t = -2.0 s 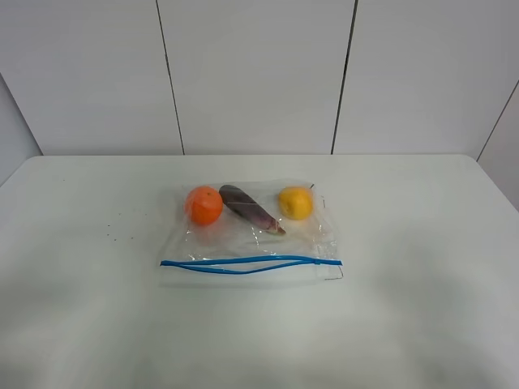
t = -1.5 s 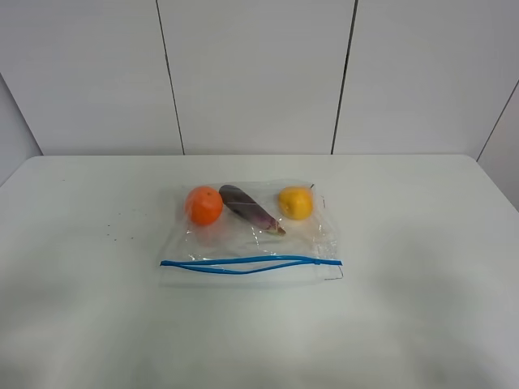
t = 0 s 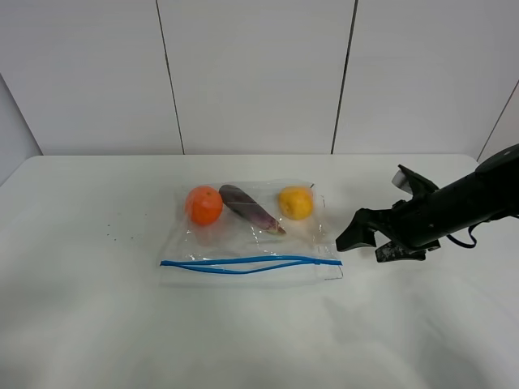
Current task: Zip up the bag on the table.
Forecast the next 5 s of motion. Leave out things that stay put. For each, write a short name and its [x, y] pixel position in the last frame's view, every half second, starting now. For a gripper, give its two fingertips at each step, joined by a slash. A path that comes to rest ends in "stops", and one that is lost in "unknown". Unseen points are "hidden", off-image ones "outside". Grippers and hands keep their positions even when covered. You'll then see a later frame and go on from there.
clear zip bag with blue zipper holding produce: [251, 229] [251, 229] [250, 229] [250, 228] [249, 227] [248, 226] [247, 225] [245, 224] [244, 218] [242, 209] [241, 204]
right gripper: [337, 246]/[377, 257] [318, 241]/[350, 253] [313, 243]/[339, 255] [314, 246]/[335, 257] [315, 249]/[330, 257] [315, 247]/[326, 255] [315, 246]/[322, 253] [314, 244]/[318, 249] [313, 235]/[315, 240] [313, 222]/[315, 228] [312, 217]/[314, 223]

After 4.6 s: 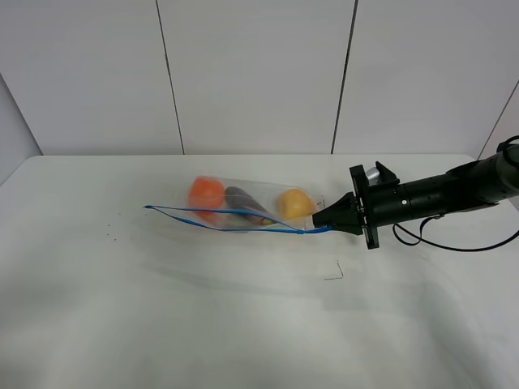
left gripper: outside outside outside outside outside outside outside [160, 109]/[172, 160] [209, 122]/[214, 173] [280, 149]/[279, 200] [301, 178]/[298, 222]

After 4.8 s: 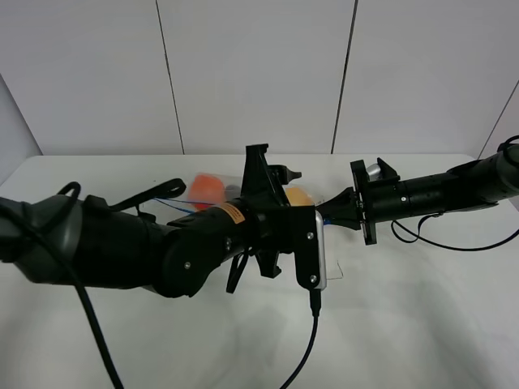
left gripper: [301, 174]/[298, 220] [300, 187]/[298, 225] [300, 200]/[298, 229] [301, 212]/[300, 233] [306, 215]/[304, 231] [306, 219]/[304, 228] [306, 220]/[304, 228] [300, 230]/[299, 236] [296, 231]/[295, 238] [266, 217]/[265, 223] [210, 196]/[209, 203]

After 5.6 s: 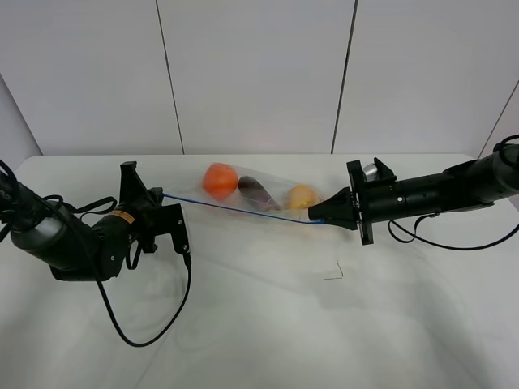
left gripper: [162, 190]/[163, 196] [150, 190]/[150, 212] [118, 185]/[133, 208] [95, 176]/[121, 196] [102, 152]/[132, 170] [119, 139]/[145, 157] [120, 145]/[145, 162] [79, 187]/[120, 197] [38, 229]/[96, 233] [12, 256]/[68, 268] outside

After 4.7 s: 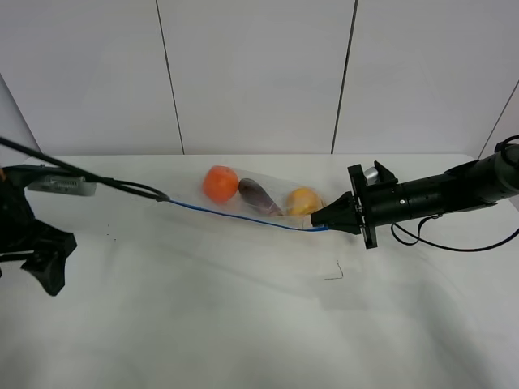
clear zip bag with blue zipper holding produce: [244, 199] [244, 199] [244, 200] [244, 200] [244, 200] [245, 204] [248, 215] [249, 220] stops
right gripper: [311, 218]/[312, 224] [311, 218]/[312, 224] [311, 218]/[312, 224] [311, 218]/[312, 224] [311, 218]/[312, 225] [312, 214]/[318, 226] [331, 199]/[361, 228] [401, 213]/[453, 224] [464, 261]/[516, 265] [503, 360]/[517, 373] outside

